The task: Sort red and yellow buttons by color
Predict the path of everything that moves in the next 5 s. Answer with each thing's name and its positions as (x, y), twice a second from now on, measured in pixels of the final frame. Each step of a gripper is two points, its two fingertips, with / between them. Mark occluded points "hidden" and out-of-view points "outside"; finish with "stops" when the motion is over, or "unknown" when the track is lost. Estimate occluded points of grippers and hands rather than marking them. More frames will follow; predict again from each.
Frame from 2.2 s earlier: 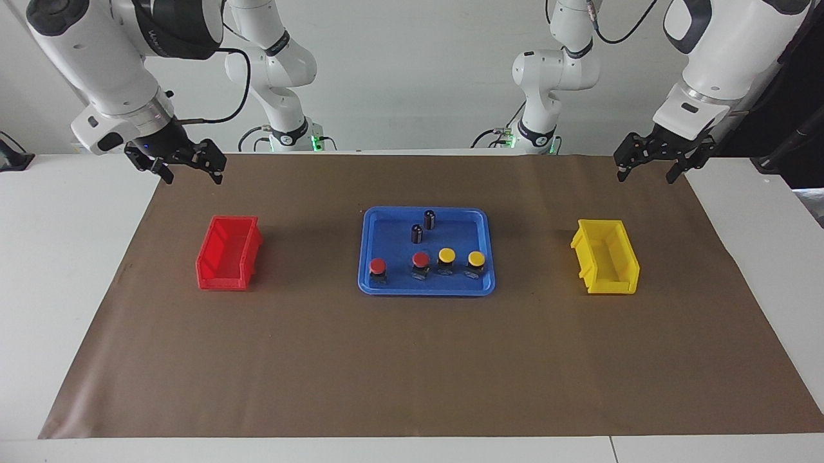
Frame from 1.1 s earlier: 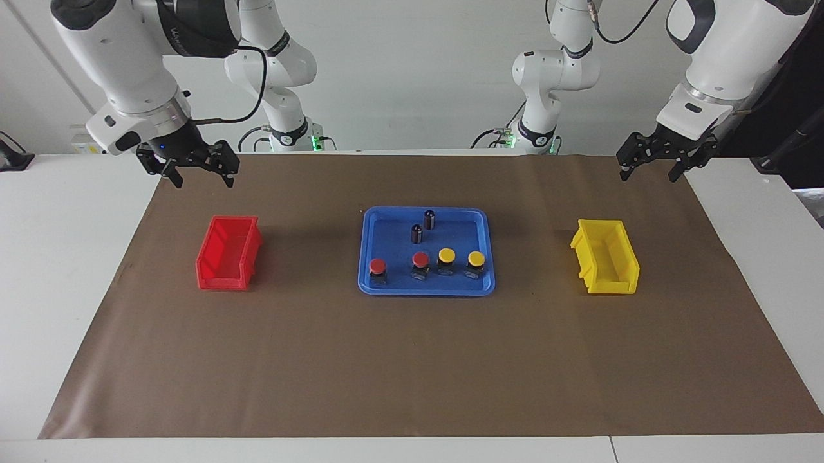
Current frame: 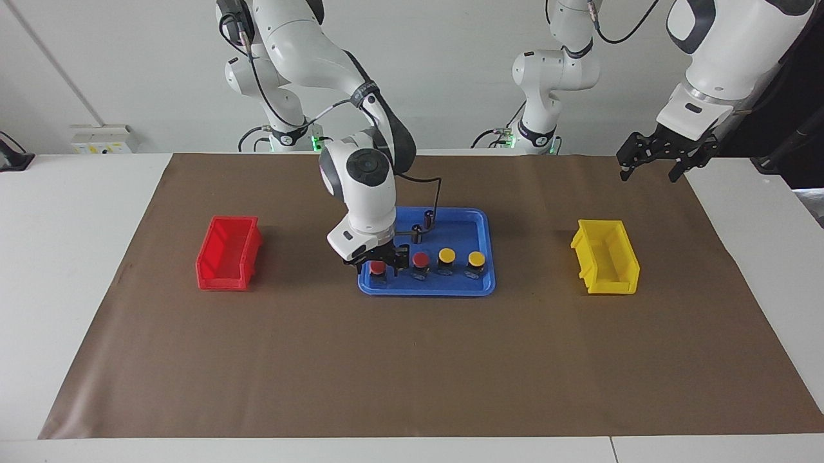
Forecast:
red button: (377, 271) (377, 271) (363, 262) (258, 243) (228, 236) stops
yellow button: (475, 264) (475, 264) (475, 264) (475, 264) (475, 264) (475, 264) (481, 260) (528, 249) (623, 237) (608, 243) (604, 244)
robot's left gripper: (627, 177)/(672, 177) (627, 177)/(672, 177) (626, 181)/(671, 181) (500, 230)/(536, 226) (461, 248)/(491, 245) (464, 260)/(488, 257) (469, 262)/(484, 260) (519, 239)/(536, 237) (623, 231)/(638, 228) (605, 241)/(618, 237) (598, 244)/(611, 239)
robot's right gripper: (360, 272)/(394, 274) (362, 268)/(386, 269) (357, 261)/(374, 261) (221, 229)/(239, 227) (212, 236)/(229, 233) (222, 233)/(238, 230) (225, 235)/(241, 232) (220, 235)/(238, 231) (217, 228)/(247, 221) (391, 237)/(422, 235) (410, 262)/(438, 261)

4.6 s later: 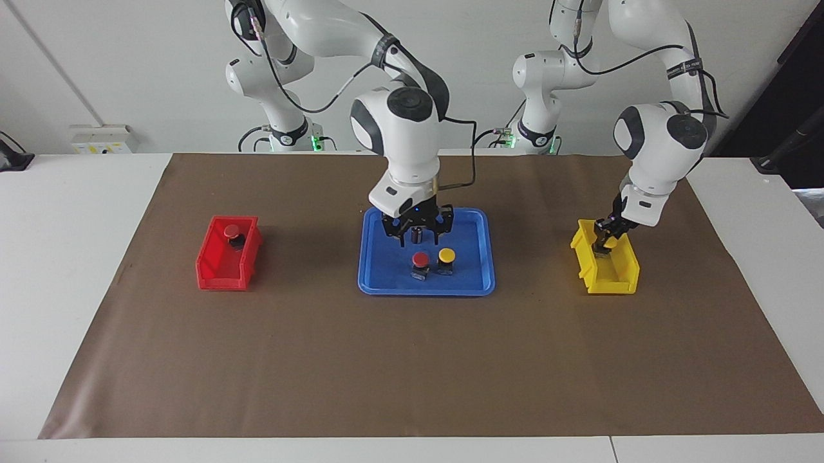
red button: (420, 265) (420, 265) (419, 265) (396, 260) (308, 251) (218, 254) (220, 259) (225, 260) stops
yellow button: (445, 261) (445, 261) (445, 261) (445, 261) (445, 261) (445, 261) (445, 261) (467, 259) (540, 251) (607, 248) (622, 257)
robot's left gripper: (602, 244)/(614, 239) (597, 244)/(611, 238) (612, 234)/(637, 229) (653, 162)/(698, 162) (598, 182)/(644, 187) (458, 230)/(496, 233) (433, 259)/(464, 259) (440, 258)/(457, 257) (467, 255)/(483, 253) (614, 242)/(632, 240) (618, 253)/(634, 252)
robot's right gripper: (404, 245)/(435, 244) (410, 263)/(437, 262) (406, 263)/(430, 262) (408, 261)/(424, 260) (261, 247)/(280, 245) (200, 256)/(218, 253) (210, 258)/(227, 255) (217, 261)/(234, 257) (188, 241)/(228, 233) (162, 186)/(209, 182) (154, 183)/(201, 180)

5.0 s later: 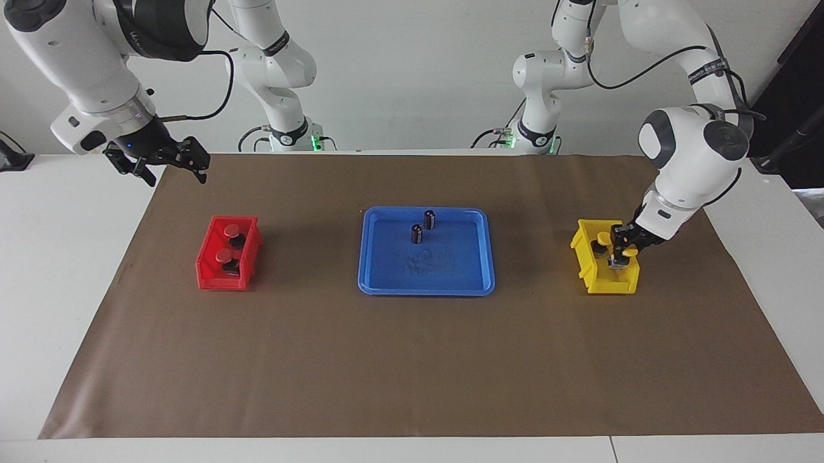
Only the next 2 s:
robot's left gripper: (618, 253)/(634, 251) (603, 263)/(619, 262) (603, 267)/(621, 266) (615, 260)/(638, 258) (637, 215)/(681, 214)

